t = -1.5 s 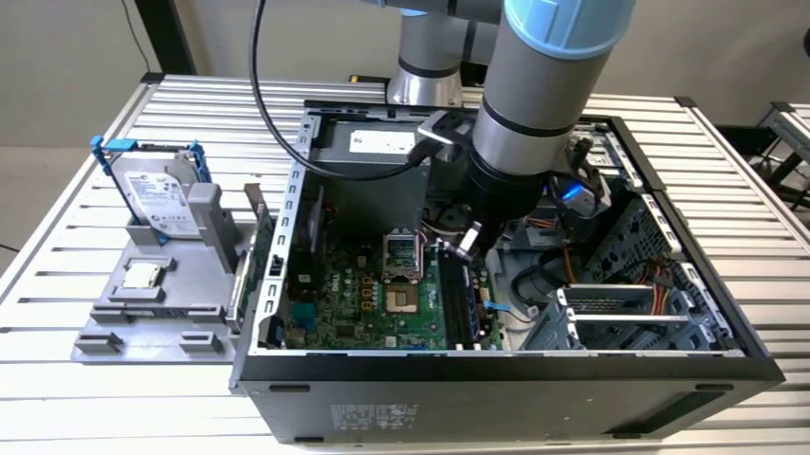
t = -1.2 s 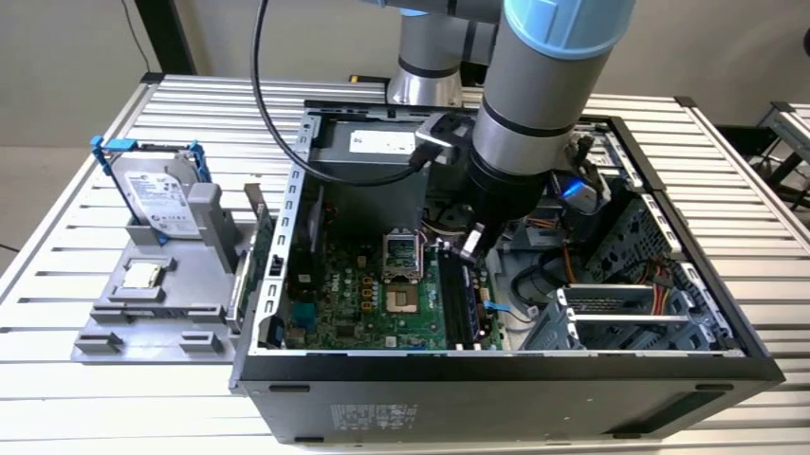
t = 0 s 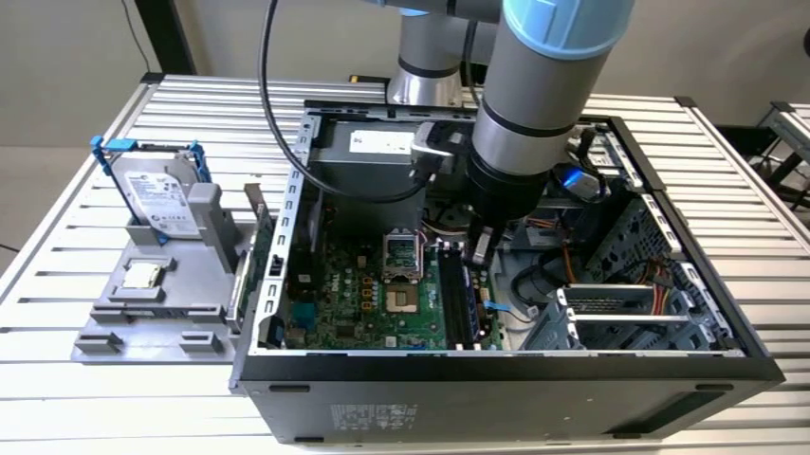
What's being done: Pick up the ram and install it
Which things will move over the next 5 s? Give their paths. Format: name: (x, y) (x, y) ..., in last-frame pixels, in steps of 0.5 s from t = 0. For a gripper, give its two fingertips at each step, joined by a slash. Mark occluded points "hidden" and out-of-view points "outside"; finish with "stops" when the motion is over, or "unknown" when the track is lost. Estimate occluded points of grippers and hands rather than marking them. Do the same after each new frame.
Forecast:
gripper: (473, 263)/(473, 263) (472, 263)/(472, 263) (472, 263)/(472, 263) (471, 263)/(471, 263) (471, 263)/(471, 263) (471, 264)/(471, 264) (472, 267)/(472, 267) (472, 273)/(472, 273) (472, 275)/(472, 275) (471, 278)/(471, 278) (470, 282)/(470, 282)

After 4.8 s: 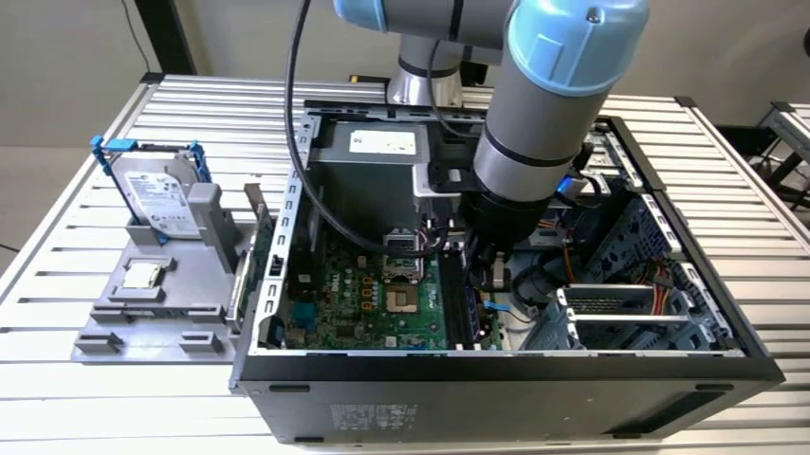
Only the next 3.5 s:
gripper: (470, 281)/(470, 281) (469, 285)/(469, 285) (469, 286)/(469, 286) (469, 283)/(469, 283) (471, 279)/(471, 279) (473, 275)/(473, 275) (474, 270)/(474, 270) (477, 263)/(477, 263)

